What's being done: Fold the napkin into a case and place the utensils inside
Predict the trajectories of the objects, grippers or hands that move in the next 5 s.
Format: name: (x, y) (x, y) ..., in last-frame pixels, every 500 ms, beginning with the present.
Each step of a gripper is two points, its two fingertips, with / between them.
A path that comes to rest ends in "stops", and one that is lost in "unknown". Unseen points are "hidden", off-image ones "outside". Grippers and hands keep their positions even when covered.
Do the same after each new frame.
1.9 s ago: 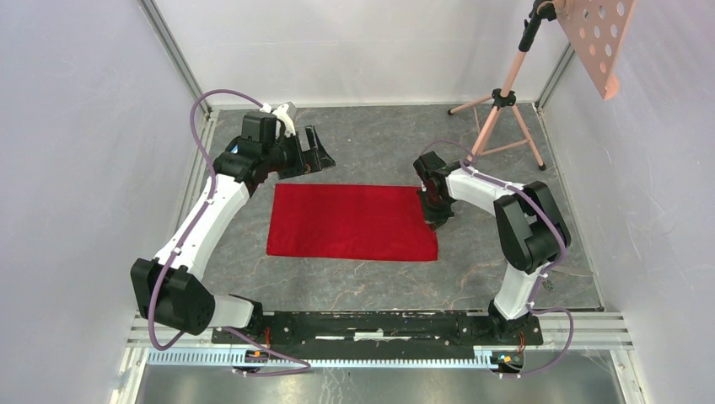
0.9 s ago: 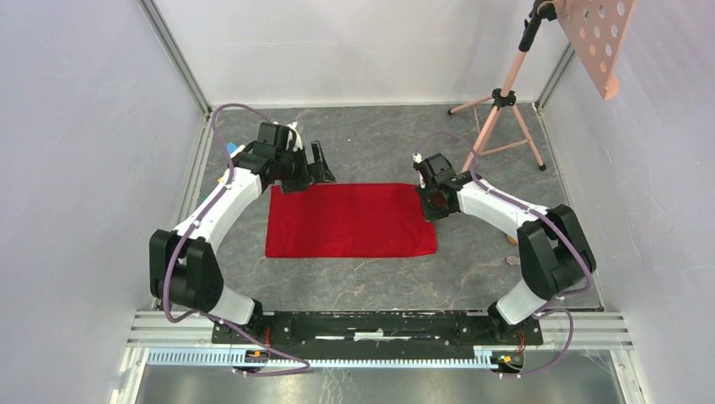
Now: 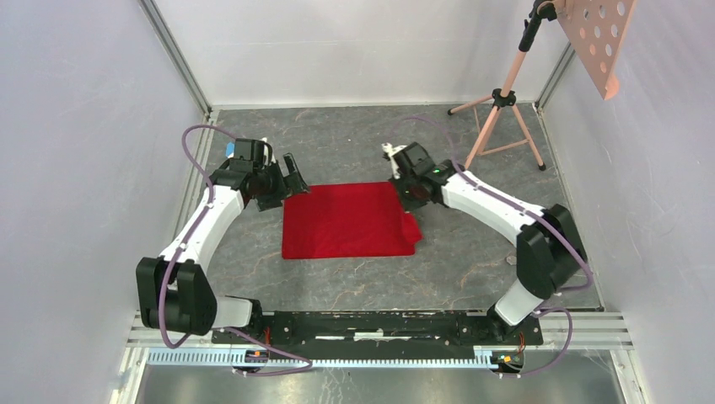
red cloth napkin: (349, 221) (334, 222) (327, 223) (323, 223) stops
robot's left gripper: (283, 203)/(309, 191) (264, 200)/(291, 188) (252, 200)/(280, 186) stops
robot's right gripper: (404, 207)/(404, 207) (336, 212)/(336, 212) (314, 218)/(314, 218) (300, 216)/(300, 216) (297, 219)/(297, 219) (294, 221)/(295, 220) (293, 220)/(308, 214) (318, 203)/(335, 199) (307, 205)/(321, 203) (276, 196)/(289, 195) (300, 208)/(310, 206)

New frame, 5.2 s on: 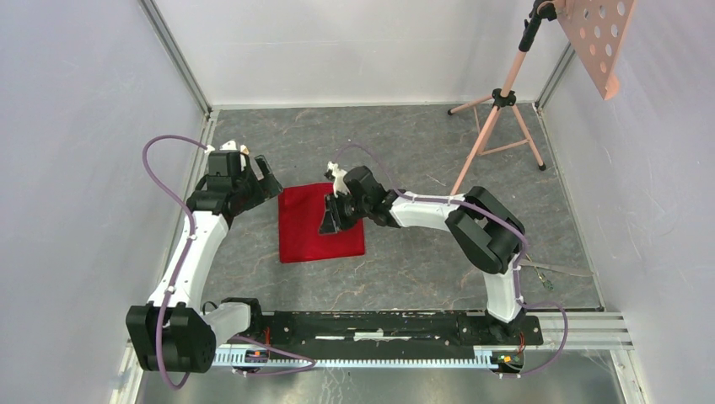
red cloth napkin: (321, 223) (335, 229) (375, 227) (385, 226) stops
robot's left gripper: (252, 201)/(279, 187) (265, 206)/(291, 192) (307, 215)/(332, 205) (330, 233)/(352, 226) (333, 244)/(347, 240) (339, 246)/(346, 244) (343, 247)/(344, 246) stops
robot's right gripper: (321, 230)/(323, 229) (358, 250)/(358, 250) (410, 209)/(421, 205) (423, 221)/(435, 217) (415, 224)/(432, 219) (408, 254)/(416, 253) (408, 251)/(418, 252) (411, 253)/(419, 257) (412, 254)/(421, 259) (413, 256)/(419, 259) (418, 255)/(418, 255)

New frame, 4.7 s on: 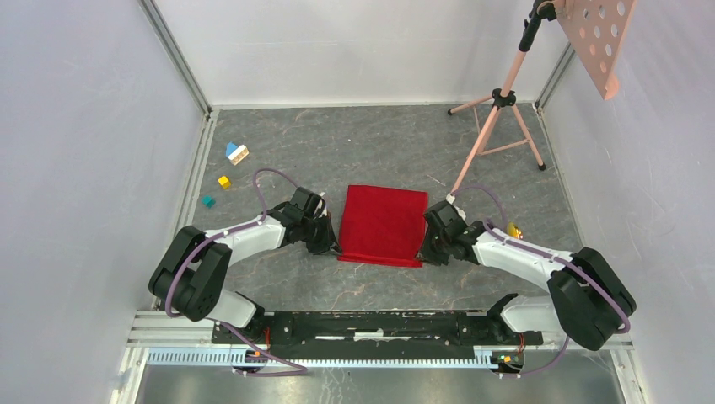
robot's left gripper: (342, 252)/(342, 252) (343, 251)/(343, 251) (345, 249)/(345, 249) (344, 254)/(344, 254) (335, 252)/(343, 249) (346, 250)/(348, 249) (345, 257)/(345, 257) (349, 256)/(349, 256) (347, 257)/(347, 257) (355, 220)/(362, 217) (356, 198)/(362, 195)
robot's right gripper: (416, 257)/(419, 258) (420, 255)/(420, 255) (421, 254)/(421, 254) (422, 257)/(423, 258) (401, 236)/(420, 230) (346, 224)/(356, 221) (336, 217)/(344, 214) (334, 194)/(343, 192) (339, 174)/(353, 169) (385, 190)/(399, 186) (388, 193)/(400, 191)

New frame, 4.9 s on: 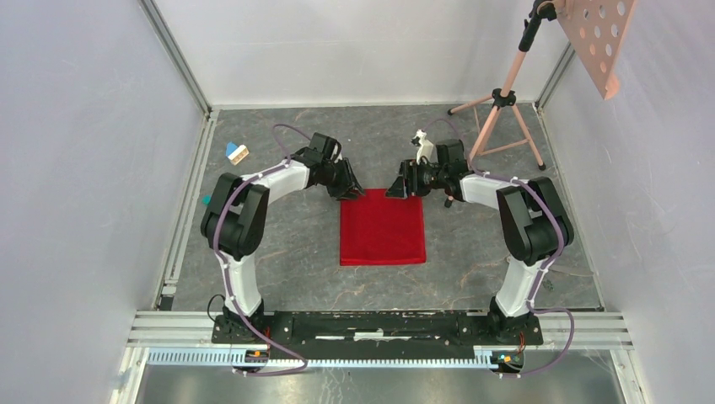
robot's left gripper: (358, 197)/(364, 194) (350, 200)/(355, 197) (344, 202)/(360, 193) (345, 255)/(363, 251) (339, 257)/(356, 254) (338, 259)/(356, 257) (340, 260)/(353, 258) (339, 262)/(351, 260) stops
robot's right gripper: (387, 194)/(399, 191) (395, 196)/(407, 194) (403, 204)/(421, 198) (424, 244)/(435, 246) (427, 252)/(432, 253) (425, 254)/(427, 254) (423, 256)/(426, 257) (422, 256)/(422, 256) (390, 230)/(390, 230) (359, 209)/(359, 209) (355, 206)/(355, 206)

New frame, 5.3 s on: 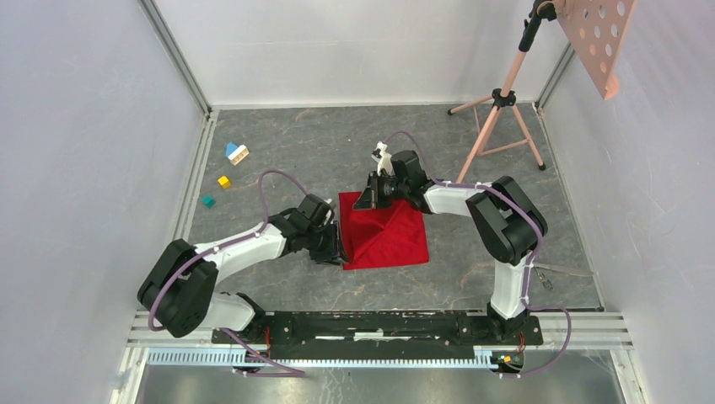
robot's left gripper: (340, 262)/(348, 261) (340, 264)/(344, 264) (342, 265)/(344, 265) (343, 265)/(344, 265) (343, 265)/(344, 265) (340, 265)/(345, 264) (327, 245)/(348, 240) (334, 205)/(354, 202) (337, 204)/(348, 202) (337, 202)/(341, 201) (336, 208)/(346, 207)
robot's right gripper: (355, 207)/(355, 207) (352, 204)/(352, 204) (348, 201)/(348, 201) (346, 200)/(346, 200) (345, 201)/(345, 201) (339, 193)/(342, 193) (371, 182)/(381, 178) (399, 193)/(405, 192) (398, 198)/(404, 197) (383, 245)/(386, 242) (399, 251)/(402, 249)

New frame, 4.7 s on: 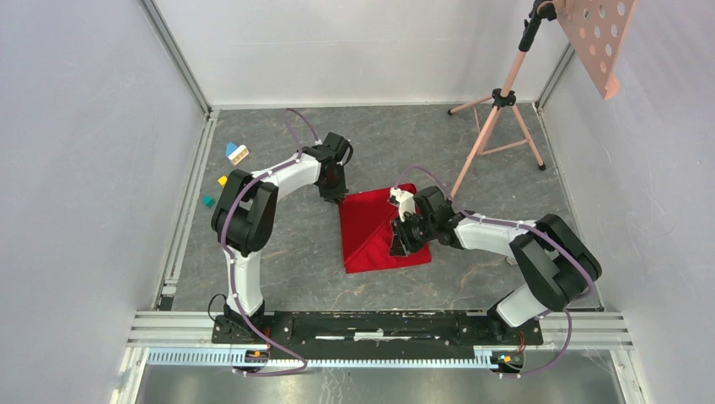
robot's left gripper: (338, 201)/(342, 201) (331, 212)/(344, 210) (299, 200)/(317, 195) (294, 208)/(312, 203) (294, 209)/(312, 204) (294, 210)/(312, 205) (294, 210)/(312, 205) (294, 211)/(312, 205) (298, 212)/(315, 207) (336, 243)/(351, 226) (344, 231)/(355, 218)
robot's right gripper: (390, 253)/(393, 250) (405, 248)/(410, 244) (367, 259)/(377, 248) (359, 262)/(364, 256) (361, 263)/(366, 258) (366, 268)/(372, 262) (360, 264)/(369, 255) (365, 270)/(375, 261) (370, 261)/(370, 261) stops

